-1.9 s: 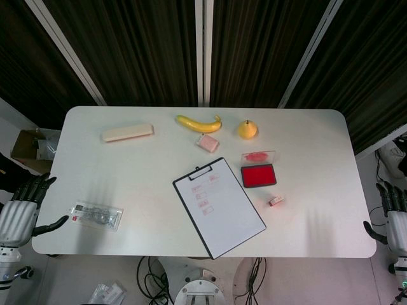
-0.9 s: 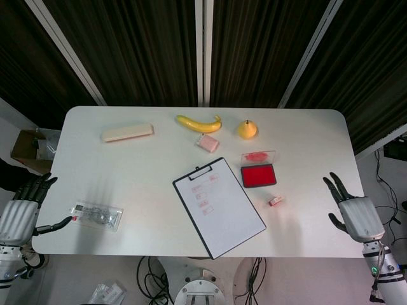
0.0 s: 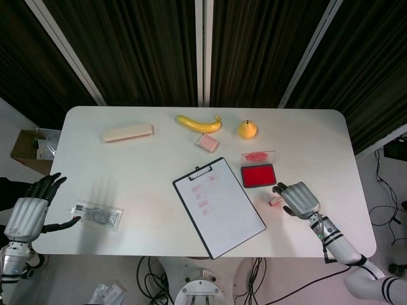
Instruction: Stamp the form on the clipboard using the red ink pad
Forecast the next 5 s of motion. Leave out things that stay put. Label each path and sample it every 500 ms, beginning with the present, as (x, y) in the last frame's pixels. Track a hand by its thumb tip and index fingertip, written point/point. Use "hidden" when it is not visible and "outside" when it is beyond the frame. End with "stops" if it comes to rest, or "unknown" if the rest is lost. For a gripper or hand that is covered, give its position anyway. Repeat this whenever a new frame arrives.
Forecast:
small red and white stamp: (276, 201) (276, 201) (276, 201) (275, 200) (273, 189) (268, 170) (266, 172) (263, 168) (234, 197) (217, 213) (210, 220)
left robot hand: (81, 217)/(67, 178) (79, 217)/(65, 178) (78, 217)/(64, 178) (78, 217)/(64, 179) (76, 217)/(61, 179) (72, 217)/(57, 179) (72, 217)/(58, 178) (72, 217)/(57, 177) (71, 216)/(55, 177) stops
right robot hand: (284, 207)/(273, 190) (278, 205)/(271, 194) (277, 203)/(272, 196) (277, 203)/(272, 196) (274, 191)/(271, 184) (267, 173)/(264, 166) (266, 175)/(263, 168) (262, 172)/(259, 164) (235, 200)/(229, 193) (218, 216)/(210, 209) (212, 223)/(203, 217)

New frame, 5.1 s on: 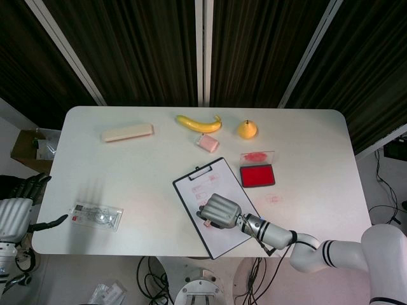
small red and white stamp: (209, 222) (209, 222) (209, 222) (209, 222) (208, 213) (253, 200) (272, 196) (273, 199) (274, 202) stops
right robot hand: (211, 224)/(202, 218) (211, 224)/(202, 218) (211, 225)/(202, 219) (211, 226)/(203, 219) (210, 217)/(202, 210) (255, 203)/(250, 197) (273, 200)/(269, 193) (273, 202)/(270, 195) (274, 204)/(271, 197) stops

